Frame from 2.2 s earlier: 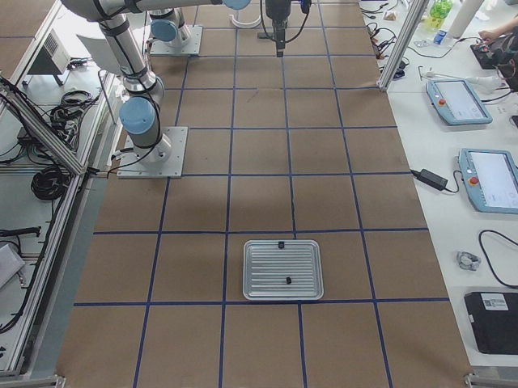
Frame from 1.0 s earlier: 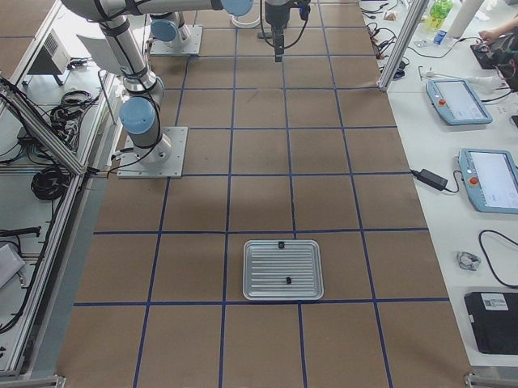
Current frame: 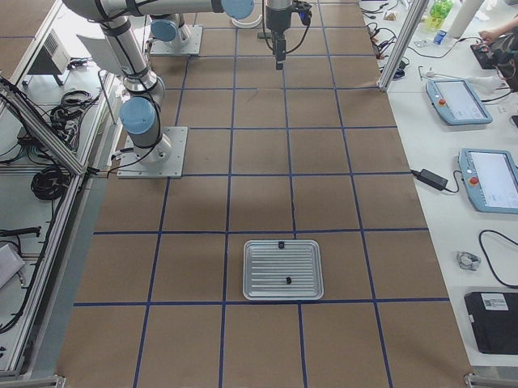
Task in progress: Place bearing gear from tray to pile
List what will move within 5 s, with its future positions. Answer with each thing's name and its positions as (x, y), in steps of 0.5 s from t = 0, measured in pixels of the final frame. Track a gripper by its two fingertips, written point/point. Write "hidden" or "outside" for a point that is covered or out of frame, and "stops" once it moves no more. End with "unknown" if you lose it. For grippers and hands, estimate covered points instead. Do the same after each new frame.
robot's right gripper: (276, 56)/(279, 70) (282, 75)/(283, 91) (280, 112)/(285, 132) (277, 173)/(286, 196) (276, 226)/(289, 250) (284, 250)/(297, 274) (288, 259)/(299, 284) (289, 261)/(297, 286) (288, 263)/(295, 285) (287, 266)/(293, 285) (283, 271)/(288, 288)

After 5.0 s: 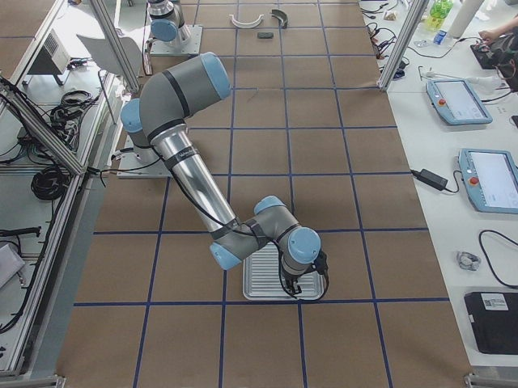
small black bearing gear: hidden hidden hidden hidden hidden hidden hidden (288, 121) (274, 95) (267, 81) (270, 83)
robot's right gripper: (283, 271)/(288, 288) (284, 271)/(288, 287) (285, 272)/(289, 286) (286, 276)/(288, 283) (288, 274)/(290, 281) (304, 235)/(306, 242) (301, 160)/(302, 165) (289, 114)/(290, 118) (274, 84)/(274, 88) (265, 78)/(265, 81) (269, 76)/(267, 83)

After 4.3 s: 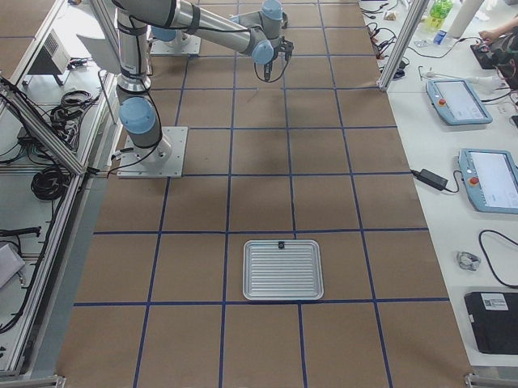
robot's left gripper: outside outside outside outside/(276, 4) (274, 29)/(276, 40) (273, 53)/(276, 65) (274, 69)/(277, 80) (273, 73)/(275, 85) (273, 74)/(275, 86) (272, 77)/(273, 89) (273, 80)/(274, 89)
robot's right gripper: (267, 77)/(266, 81) (266, 79)/(265, 82) (276, 75)/(275, 87) (287, 99)/(291, 114) (282, 139)/(294, 156) (266, 182)/(286, 198) (269, 219)/(293, 232) (276, 240)/(300, 251) (274, 240)/(296, 250) (273, 241)/(292, 249) (274, 243)/(291, 249)

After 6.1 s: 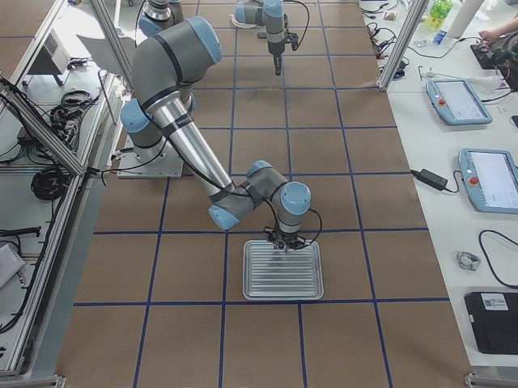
black ring bearing gear: (281, 244) (281, 244) (281, 244) (281, 244) (281, 244) (281, 244) (285, 232) (290, 220) (291, 200) (283, 156) (275, 112)
robot's left gripper: (278, 72)/(279, 75) (278, 53)/(278, 57) (276, 38)/(276, 42) (275, 25)/(275, 28) (271, 22)/(271, 25) (269, 24)/(269, 27) (268, 21)/(269, 29) (271, 18)/(272, 28) (275, 13)/(276, 24) outside/(274, 10) outside/(270, 2)
robot's right gripper: (275, 246)/(287, 250) (278, 250)/(282, 251) (278, 249)/(282, 251) (275, 247)/(285, 251) (275, 247)/(284, 250) (277, 247)/(282, 250) (277, 247)/(282, 250) (280, 242)/(285, 244) (294, 195)/(299, 198) (295, 138)/(299, 141) (281, 93)/(283, 96)

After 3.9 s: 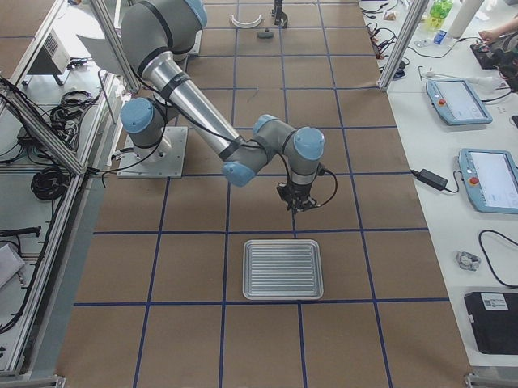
black ring bearing gear: (293, 211) (285, 167) (277, 124) (269, 80) (267, 81) (264, 83) stops
robot's left gripper: (275, 16)/(276, 26) (273, 2)/(275, 12) outside/(271, 5) outside outside outside outside/(272, 2) (272, 20)/(274, 31) (269, 49)/(272, 60) (268, 68)/(270, 80) (266, 74)/(267, 86)
robot's right gripper: (290, 211)/(295, 214) (297, 152)/(301, 155) (285, 103)/(288, 106) (268, 76)/(269, 79) (262, 75)/(263, 78) (275, 69)/(278, 82) (294, 65)/(302, 79) (292, 42)/(301, 56) (290, 41)/(296, 56) (290, 46)/(293, 62) (289, 49)/(291, 65)

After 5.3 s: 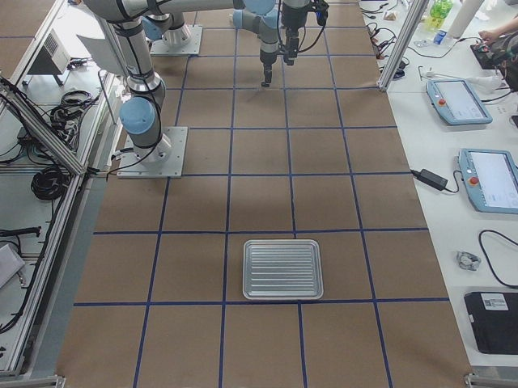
black ring bearing gear: (263, 84) (263, 84) (263, 83) (263, 82) hidden hidden hidden hidden (261, 30) stops
robot's left gripper: (266, 75)/(267, 87) (266, 80)/(267, 86) (266, 82)/(266, 85) (267, 81)/(267, 83) (271, 72)/(271, 74) (275, 47)/(275, 48) (274, 30)/(274, 31) (263, 25)/(263, 26) stops

